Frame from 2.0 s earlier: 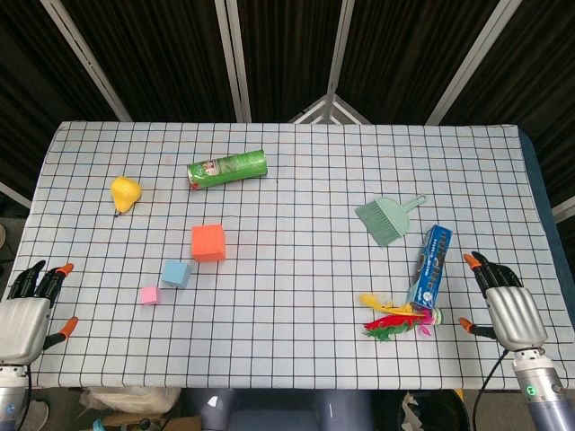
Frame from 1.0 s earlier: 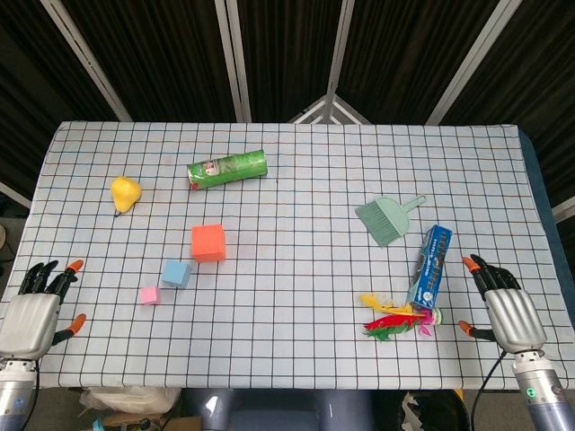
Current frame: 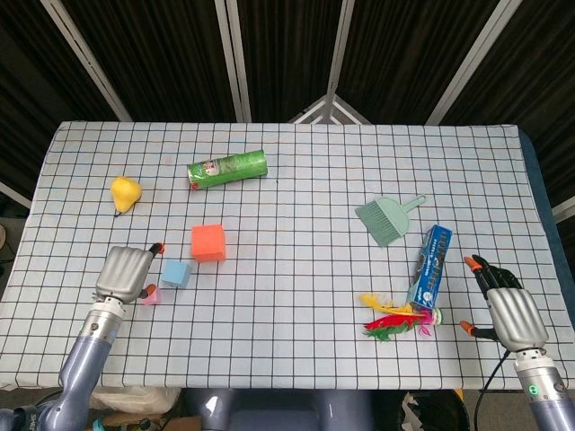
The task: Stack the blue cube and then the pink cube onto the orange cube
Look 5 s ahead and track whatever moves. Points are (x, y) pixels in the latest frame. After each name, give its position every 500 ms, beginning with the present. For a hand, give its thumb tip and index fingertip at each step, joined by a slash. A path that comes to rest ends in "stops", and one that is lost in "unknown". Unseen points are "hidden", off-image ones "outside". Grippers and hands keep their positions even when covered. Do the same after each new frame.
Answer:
blue cube: (176, 274) (176, 274) (176, 274) (174, 275) (161, 265) (174, 237) (191, 235) (198, 234) (193, 236) (184, 235) (191, 235)
left robot hand: (154, 286)/(163, 250) (164, 286)/(172, 251) (172, 285)/(181, 256) (169, 286)/(177, 260) (155, 278)/(160, 251) (171, 251)/(172, 223) (187, 248)/(188, 221) (195, 248)/(196, 221) (189, 249)/(191, 223) (180, 248)/(182, 221) (187, 249)/(189, 222)

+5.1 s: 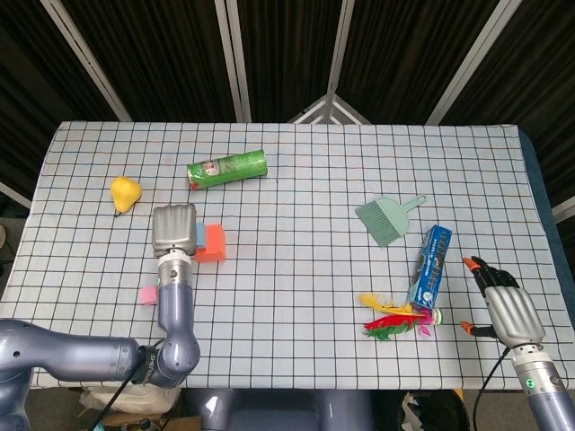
blue cube: (192, 235) (198, 237) (200, 236) stops
left robot hand: (189, 249)/(190, 222) (194, 251)/(196, 224) (197, 250)/(198, 223) (201, 251)/(201, 223) (201, 251)/(202, 220) (200, 251)/(201, 205) (199, 242)/(197, 197) (134, 265)/(137, 224) (125, 299)/(132, 265) (139, 309)/(145, 278) (136, 307)/(140, 278)

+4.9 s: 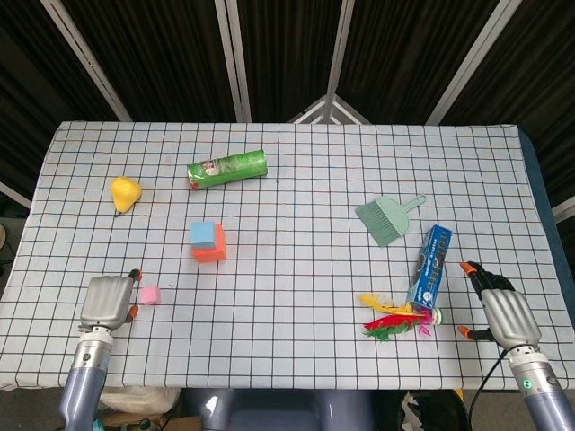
pink cube: (150, 295) (150, 295) (150, 295) (149, 293) (148, 287) (151, 272) (167, 239) (183, 231) (190, 228) (194, 228) (198, 229)
left robot hand: (136, 307)/(139, 277) (139, 309)/(142, 279) (145, 309)/(146, 282) (143, 303)/(146, 281) (141, 296)/(144, 276) (143, 281)/(147, 261) (160, 249)/(163, 228) (178, 241)/(179, 220) (184, 238)/(186, 217) (189, 238)/(191, 217) (193, 239)/(195, 218)

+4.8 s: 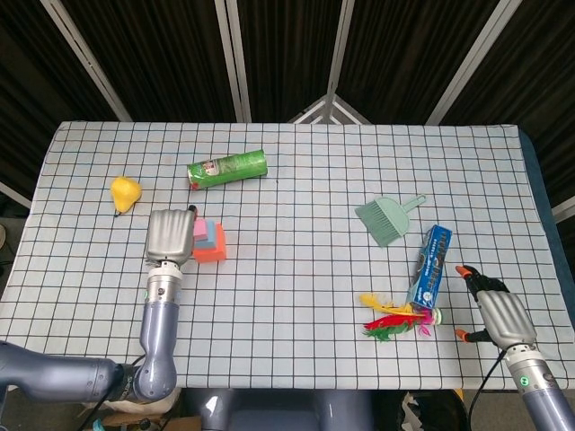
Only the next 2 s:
left robot hand: (192, 240)/(195, 218) (193, 239)/(196, 217) (191, 240)/(193, 217) (190, 243)/(193, 200) (171, 252)/(172, 201)

